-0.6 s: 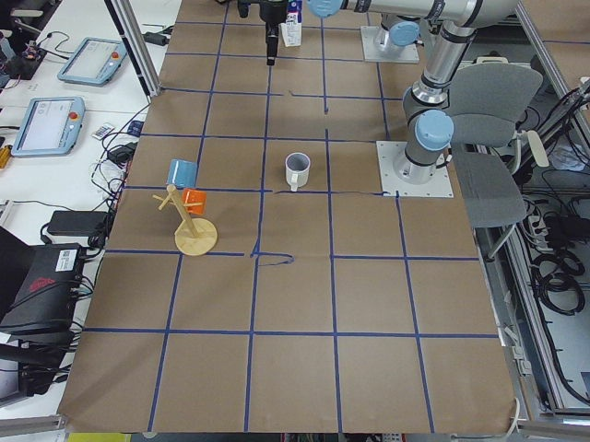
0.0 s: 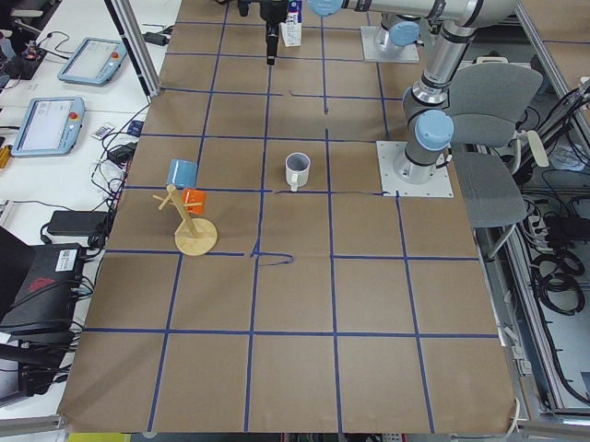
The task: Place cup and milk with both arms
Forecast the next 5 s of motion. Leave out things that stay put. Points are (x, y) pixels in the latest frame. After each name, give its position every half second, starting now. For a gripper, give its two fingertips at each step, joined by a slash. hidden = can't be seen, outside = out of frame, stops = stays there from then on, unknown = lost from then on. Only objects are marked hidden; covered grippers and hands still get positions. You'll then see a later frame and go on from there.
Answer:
white mug: (297, 170) (297, 170) (297, 170) (297, 170) (297, 170) (297, 170) (297, 170) (297, 170) (292, 156) (285, 139) (279, 122)
left gripper: (271, 64)/(271, 58) (272, 65)/(272, 59) (273, 66)/(273, 59) (274, 67)/(274, 60) (273, 69)/(273, 62) (278, 93)/(278, 85) (286, 126)/(286, 117) (294, 158)/(294, 149) (290, 148)/(290, 140) (285, 131)/(285, 124) (279, 114)/(279, 109)

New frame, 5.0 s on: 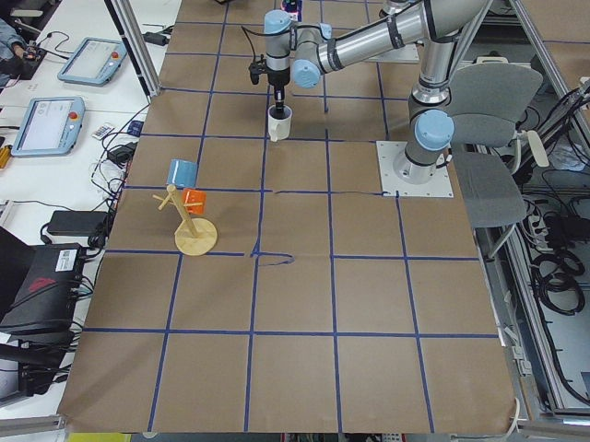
white mug: (279, 122) (272, 105) (264, 87) (267, 85) stops
blue and white milk carton: (291, 24) hidden hidden hidden hidden (265, 38) (264, 52) (264, 60) stops
left gripper: (279, 114)/(279, 109) (271, 97)/(271, 92) (263, 80)/(263, 75) (265, 76)/(265, 71) (259, 74)/(259, 68) (257, 72)/(257, 66) (277, 77)/(277, 70) (284, 77)/(284, 70) (276, 72)/(276, 65) (267, 67)/(267, 60) (264, 65)/(264, 58)
right gripper: (291, 6)/(291, 2) outside outside outside outside (264, 19)/(264, 15) (263, 32)/(263, 27) (263, 40)/(263, 34) outside outside outside

